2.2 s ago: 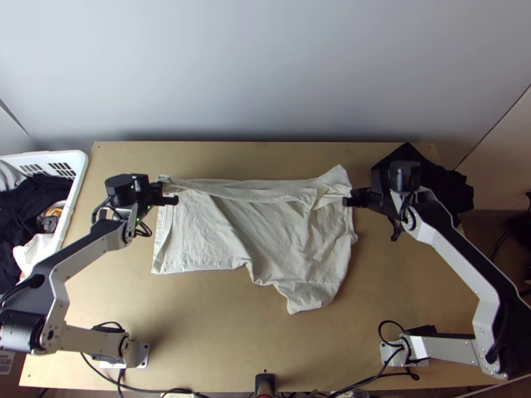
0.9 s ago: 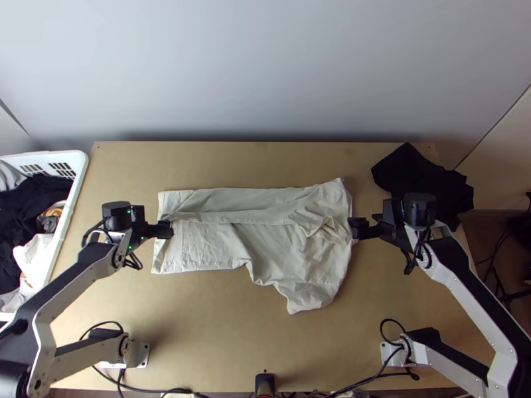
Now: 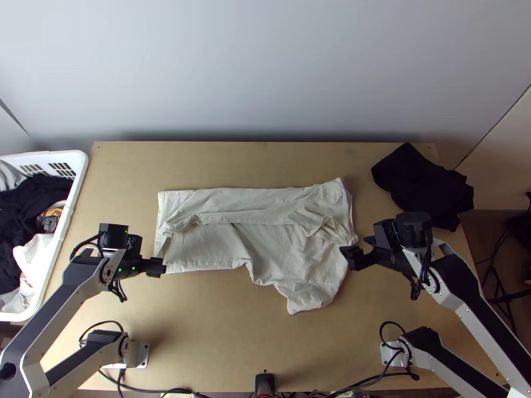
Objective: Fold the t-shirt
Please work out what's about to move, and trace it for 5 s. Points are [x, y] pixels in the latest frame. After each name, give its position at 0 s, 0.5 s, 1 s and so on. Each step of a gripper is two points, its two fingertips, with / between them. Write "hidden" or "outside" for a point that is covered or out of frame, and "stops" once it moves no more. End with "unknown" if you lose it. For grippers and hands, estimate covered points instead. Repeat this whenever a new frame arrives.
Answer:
cream t-shirt: [265, 236] [265, 236] [265, 236] [265, 236] [265, 235] [260, 230] [256, 220] [257, 214] [257, 208] stops
robot's left gripper: [138, 263]/[161, 266] [154, 265]/[155, 265] [156, 263]/[156, 263] [153, 264]/[153, 264] [151, 262]/[151, 262] [147, 247]/[147, 247] [144, 228]/[144, 228] [141, 203]/[141, 203] [147, 184]/[147, 184] [156, 181]/[156, 181] [147, 189]/[170, 191]
robot's right gripper: [338, 249]/[364, 239] [335, 255]/[360, 244] [323, 303]/[341, 280] [315, 318]/[327, 294] [320, 294]/[320, 294] [326, 259]/[326, 258] [336, 215]/[336, 215] [341, 186]/[341, 186] [341, 177]/[341, 177] [338, 183]/[338, 183] [327, 187]/[349, 178]

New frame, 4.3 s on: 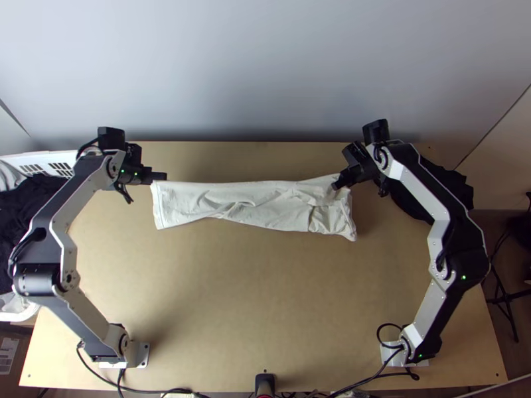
cream t-shirt: [257, 205] [258, 206] [258, 207] [259, 207] [259, 207] [260, 207] [260, 204] [267, 199] [283, 200] [300, 204] [304, 206]
robot's left gripper: [151, 178]/[151, 178] [153, 188]/[168, 189] [145, 203]/[169, 204] [152, 210]/[176, 210] [159, 208]/[181, 209] [172, 210]/[173, 210] [175, 190]/[176, 190] [193, 171]/[194, 171] [237, 168]/[238, 168] [291, 183]/[292, 183] [315, 195]/[316, 195]
robot's right gripper: [340, 179]/[340, 179] [331, 190]/[344, 184] [322, 182]/[346, 171] [303, 213]/[326, 198] [301, 221]/[323, 205] [301, 221]/[322, 206] [300, 226]/[322, 212] [304, 226]/[326, 213] [337, 202]/[364, 192] [358, 215]/[386, 208] [361, 227]/[389, 220]

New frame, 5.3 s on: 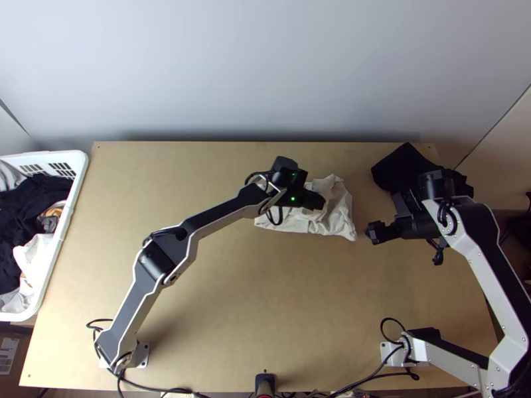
cream t-shirt: [305, 207] [306, 207] [306, 207] [306, 207] [306, 207] [306, 207] [307, 205] [309, 203] [335, 194] [415, 157] [440, 162]
robot's left gripper: [323, 200]/[327, 202] [286, 178]/[307, 186] [199, 191]/[222, 199] [161, 207]/[186, 211] [145, 216]/[172, 219] [135, 227]/[162, 229] [131, 232]/[159, 234] [128, 235]/[156, 236] [126, 233]/[154, 234] [124, 235]/[152, 236] [120, 245]/[148, 247]
robot's right gripper: [363, 233]/[391, 226] [354, 228]/[382, 219] [296, 214]/[319, 200] [332, 220]/[354, 212] [320, 232]/[338, 210] [306, 239]/[318, 212] [306, 228]/[317, 203] [315, 211]/[316, 209] [344, 179]/[346, 177] [434, 141]/[438, 140] [456, 142]/[459, 141]

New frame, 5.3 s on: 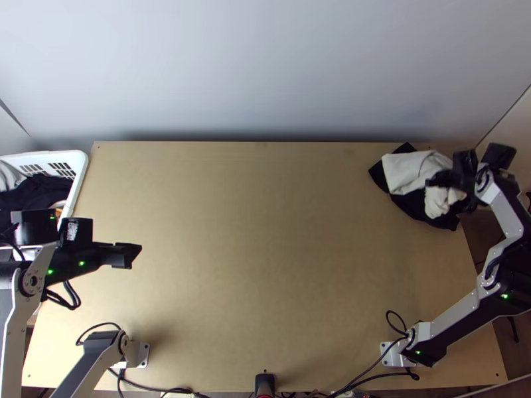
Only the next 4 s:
robot's left gripper: [112, 248]/[142, 249] [112, 246]/[141, 248] [109, 252]/[139, 252] [102, 254]/[133, 254] [69, 249]/[105, 245] [41, 266]/[81, 252] [72, 255]/[106, 248] [104, 253]/[135, 254] [106, 258]/[138, 267]
robot's right gripper: [436, 174]/[438, 174] [428, 198]/[452, 195] [408, 174]/[434, 170] [408, 179]/[433, 177] [431, 152]/[465, 148] [413, 216]/[451, 214] [412, 239]/[448, 244] [409, 243]/[443, 248] [409, 243]/[442, 248]

